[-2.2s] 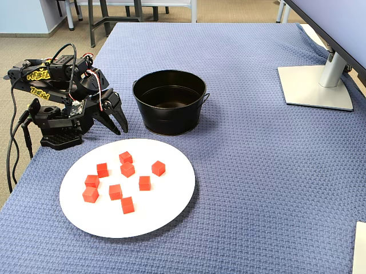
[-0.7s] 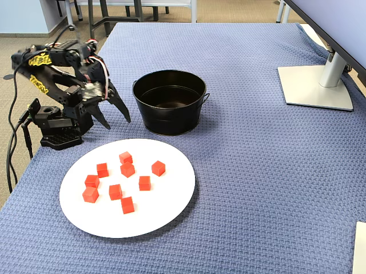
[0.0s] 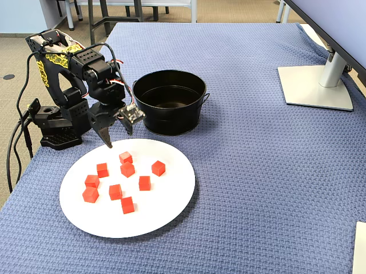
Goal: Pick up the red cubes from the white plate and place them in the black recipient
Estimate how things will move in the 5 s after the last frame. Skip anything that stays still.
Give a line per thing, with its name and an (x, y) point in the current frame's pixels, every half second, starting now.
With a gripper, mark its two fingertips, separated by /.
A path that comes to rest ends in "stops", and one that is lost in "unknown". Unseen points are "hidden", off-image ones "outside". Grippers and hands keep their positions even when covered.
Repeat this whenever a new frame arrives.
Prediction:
red cube: (126, 158) (126, 158) (134, 132) (143, 107) (150, 86) hidden hidden hidden hidden hidden hidden
red cube: (128, 170) (128, 170) (128, 170) (128, 170) (128, 170) (128, 170) (128, 170) (127, 166) (126, 161) (146, 88) (168, 101)
gripper: (113, 149)/(125, 142) (116, 162)/(129, 155) (120, 166)/(122, 165) (124, 123)/(126, 122) (151, 89)/(164, 80) (122, 141)/(140, 132) (115, 174)/(129, 165) (118, 178)/(128, 172) (125, 165)/(126, 164) (146, 92)/(148, 91) (142, 117)/(162, 106)

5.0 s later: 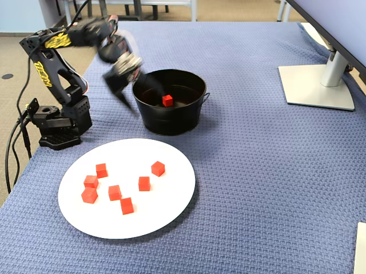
red cube: (115, 192) (115, 192) (113, 193) (112, 193) (125, 159) (137, 130) hidden (161, 110) stops
gripper: (142, 117)/(162, 106) (117, 172)/(133, 170) (106, 187)/(122, 184) (105, 198)/(117, 196) (115, 186)/(117, 186) (154, 101)/(155, 100) (145, 120)/(169, 108) (122, 182)/(141, 178) (133, 176)/(148, 177) (138, 175)/(152, 175) (139, 184)/(151, 182)

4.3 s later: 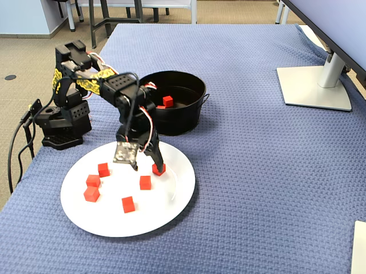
red cube: (145, 183) (143, 183) (142, 183) (148, 143) (160, 93) (173, 107) stops
red cube: (158, 168) (158, 168) (158, 168) (158, 168) (158, 168) (158, 168) (158, 168) (158, 168) (159, 169) (159, 169) (166, 151)
gripper: (139, 173)/(153, 174) (139, 180)/(154, 179) (137, 186)/(142, 186) (140, 153)/(142, 152) (155, 86)/(165, 80) (148, 132)/(169, 124) (139, 169)/(156, 160) (143, 174)/(157, 164) (151, 170)/(161, 162) (156, 174)/(160, 170) (152, 142)/(154, 141)

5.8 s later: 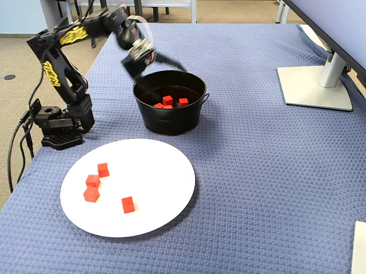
red cube: (128, 205) (128, 205) (128, 205) (128, 205) (119, 208) (129, 177) (153, 124) hidden hidden hidden hidden
gripper: (162, 97)/(184, 81) (123, 165)/(141, 160) (115, 197)/(131, 194) (113, 207)/(125, 205) (112, 212)/(114, 212) (133, 155)/(136, 155) (165, 84)/(166, 83) (146, 127)/(169, 117) (99, 168)/(119, 163) (78, 194)/(97, 191) (79, 201)/(90, 201)

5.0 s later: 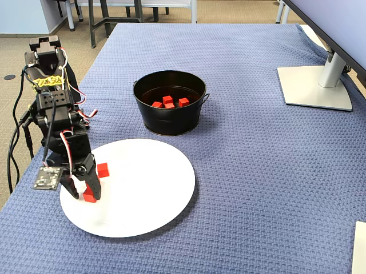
red cube: (90, 195) (93, 187) (139, 111) (173, 109) (186, 108) stops
red cube: (92, 182) (94, 181) (94, 181) (94, 181) (94, 181) (94, 181) (94, 181) (90, 182) (117, 131) hidden hidden
gripper: (79, 201)/(90, 201) (89, 192)/(91, 192) (138, 117)/(140, 116) (154, 87)/(173, 73) (110, 152)/(129, 147) (82, 179)/(101, 178) (83, 187)/(97, 185) (86, 188)/(89, 187) (115, 138)/(117, 137) (159, 87)/(162, 84) (133, 119)/(154, 106)

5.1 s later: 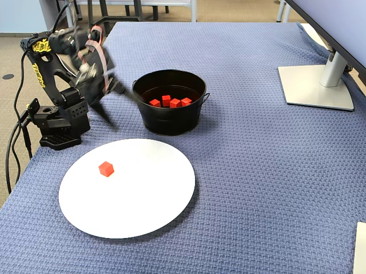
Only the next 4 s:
red cube: (106, 169) (106, 169) (106, 169) (106, 169) (108, 169) (125, 133) (155, 117) (165, 110) (163, 110)
gripper: (121, 132)/(143, 122) (98, 165)/(117, 160) (90, 169)/(103, 159) (99, 176)/(109, 168) (101, 177)/(103, 176) (126, 121)/(128, 120) (156, 83)/(166, 74) (138, 107)/(148, 100) (127, 123)/(130, 121)

